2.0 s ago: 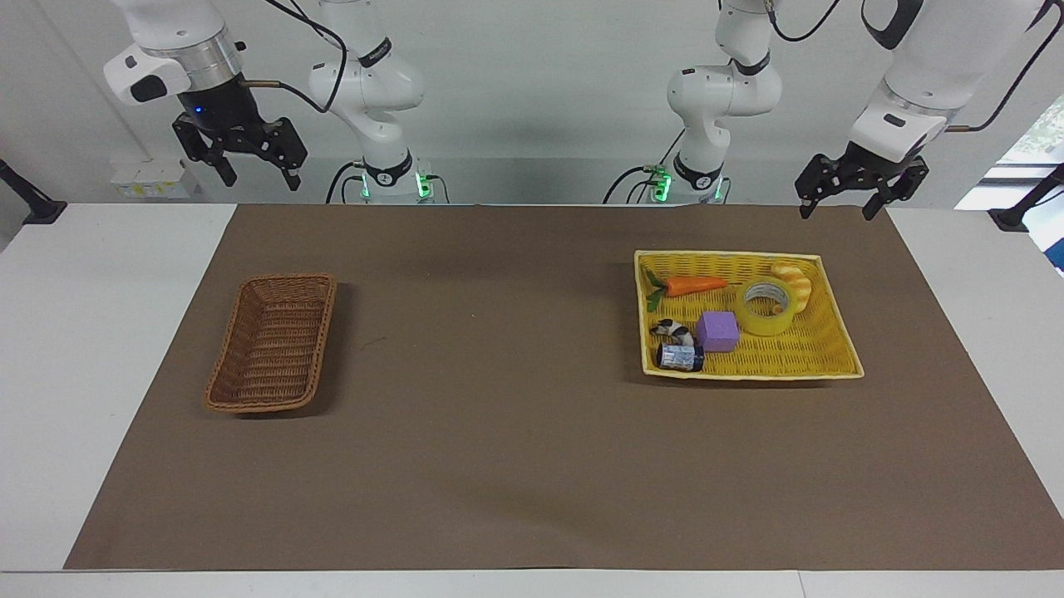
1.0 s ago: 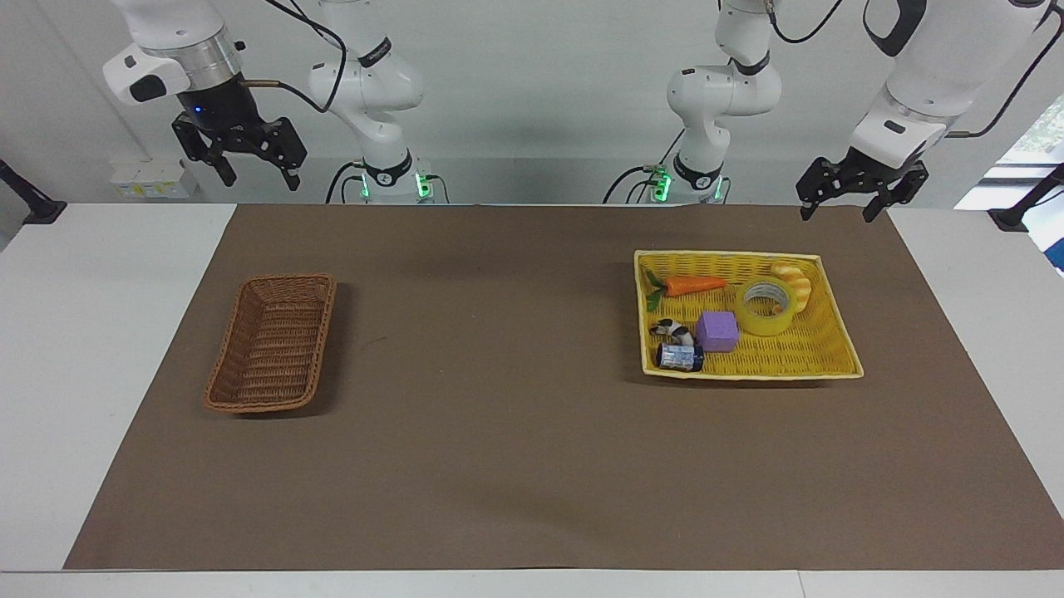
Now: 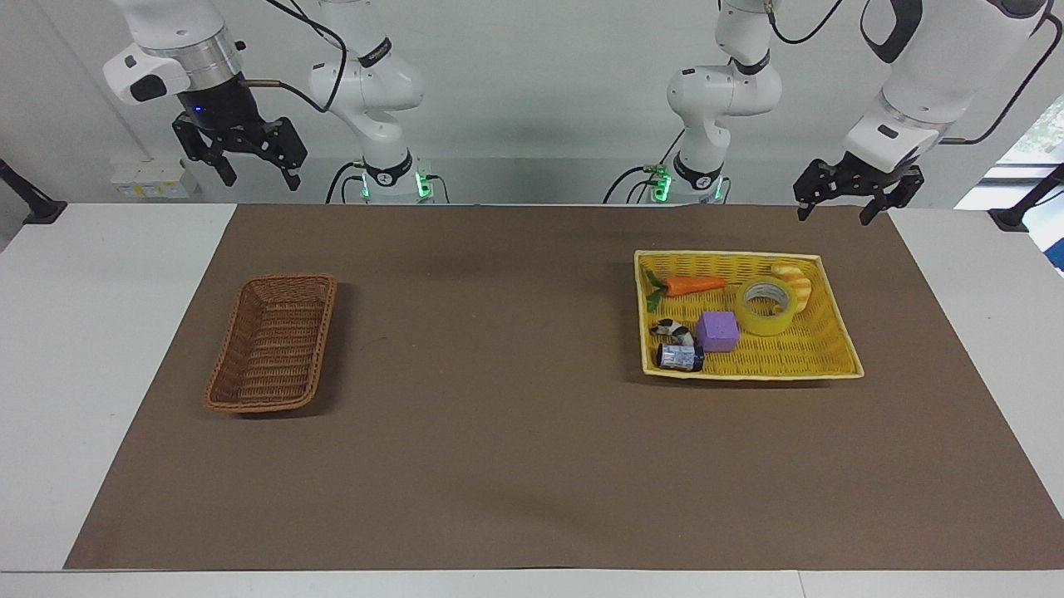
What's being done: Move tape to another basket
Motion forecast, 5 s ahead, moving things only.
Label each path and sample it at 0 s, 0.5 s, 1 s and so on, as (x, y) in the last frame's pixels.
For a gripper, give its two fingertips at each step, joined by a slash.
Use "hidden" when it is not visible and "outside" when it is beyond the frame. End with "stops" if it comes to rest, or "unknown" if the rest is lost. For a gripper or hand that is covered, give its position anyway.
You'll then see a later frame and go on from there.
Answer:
yellow tape roll: (765, 306) (765, 306) (765, 306) (765, 306) (764, 306) (763, 306) (779, 297) (788, 288) (738, 284) (656, 266) (594, 250)
robot's left gripper: (804, 217)/(862, 220) (807, 226)/(864, 233) (801, 259)/(853, 267) (782, 285)/(831, 293) (766, 307)/(806, 314) (775, 319)/(786, 321) (792, 314)/(803, 316) (814, 301)/(826, 302) (755, 298)/(767, 299) (664, 280)/(676, 282) (606, 264)/(617, 267)
robot's right gripper: (234, 182)/(293, 186) (234, 182)/(293, 186) (234, 182)/(293, 186) (234, 182)/(293, 186) (234, 182)/(293, 186) (232, 181)/(291, 186) (238, 182)/(298, 185) (246, 183)/(305, 186) (304, 246)/(360, 241) (416, 301)/(463, 289) (484, 291)/(529, 280)

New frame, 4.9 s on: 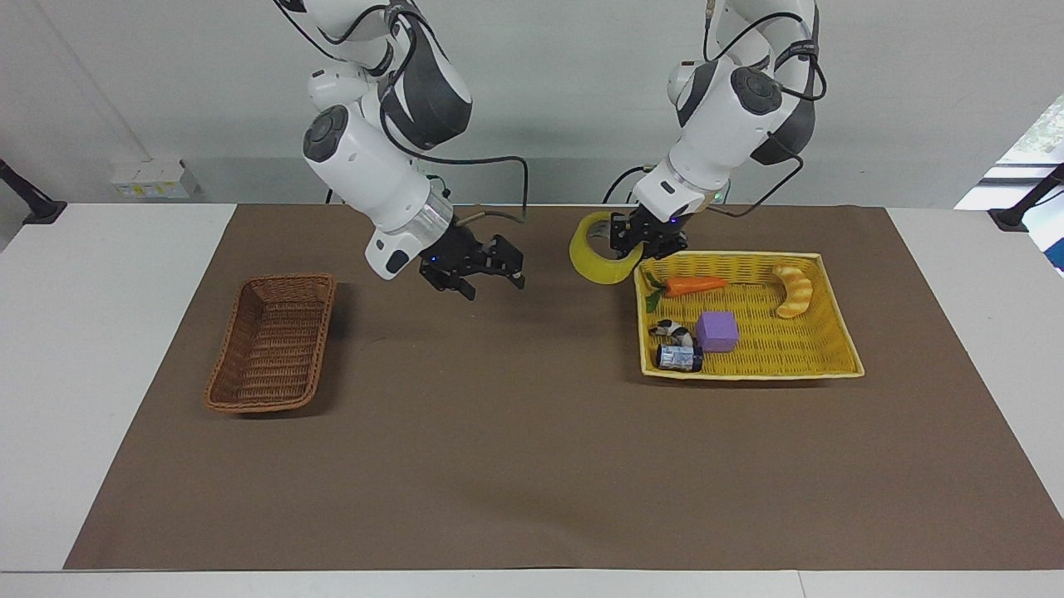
yellow tape roll: (605, 248) (565, 257) (536, 261) (519, 262) (500, 270) (409, 288) (297, 302) (271, 328) (273, 334) (276, 337) (280, 340)
robot's left gripper: (618, 265)/(630, 268) (574, 271)/(584, 275) (541, 278)/(550, 282) (522, 279)/(531, 283) (531, 265)/(560, 278) (605, 275)/(644, 287) (707, 285)/(757, 287) (795, 276)/(850, 275) (809, 255)/(866, 255) (817, 247)/(874, 249) (820, 247)/(877, 249)
robot's right gripper: (474, 295)/(519, 285) (504, 279)/(546, 264) (498, 278)/(539, 260) (505, 272)/(523, 263) (502, 275)/(502, 275) (423, 290)/(423, 290) (297, 304)/(297, 304) (276, 334)/(276, 334) (284, 335)/(284, 335) (281, 341)/(294, 332) (243, 350)/(274, 330)

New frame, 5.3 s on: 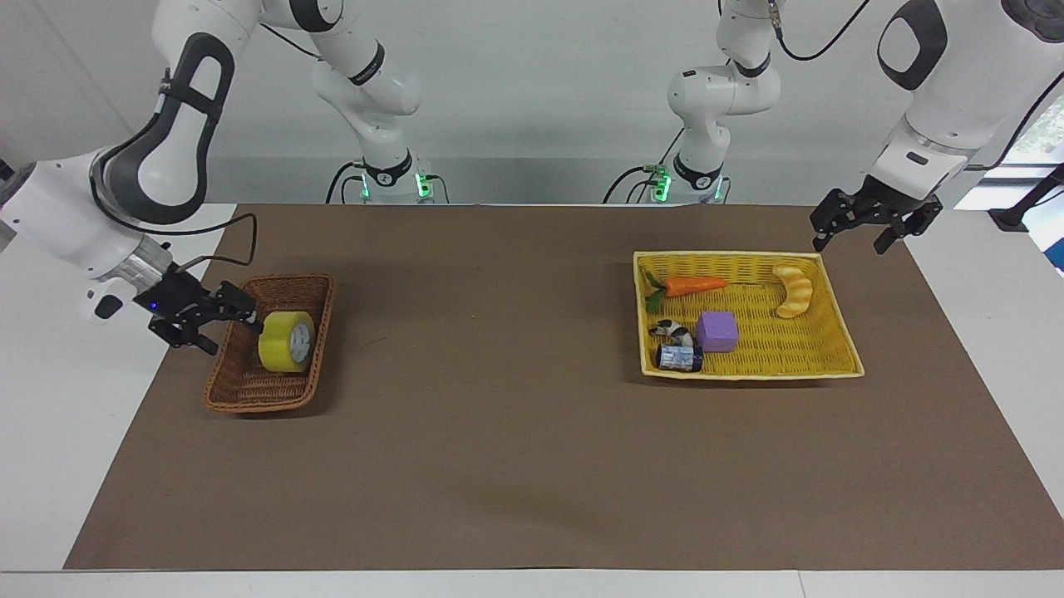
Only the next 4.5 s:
robot's right gripper: (218, 350)/(261, 331) (223, 340)/(276, 331) (296, 327)/(350, 328) (295, 277)/(350, 281) (246, 196)/(302, 202) (263, 180)/(317, 187) (253, 184)/(310, 192) stops

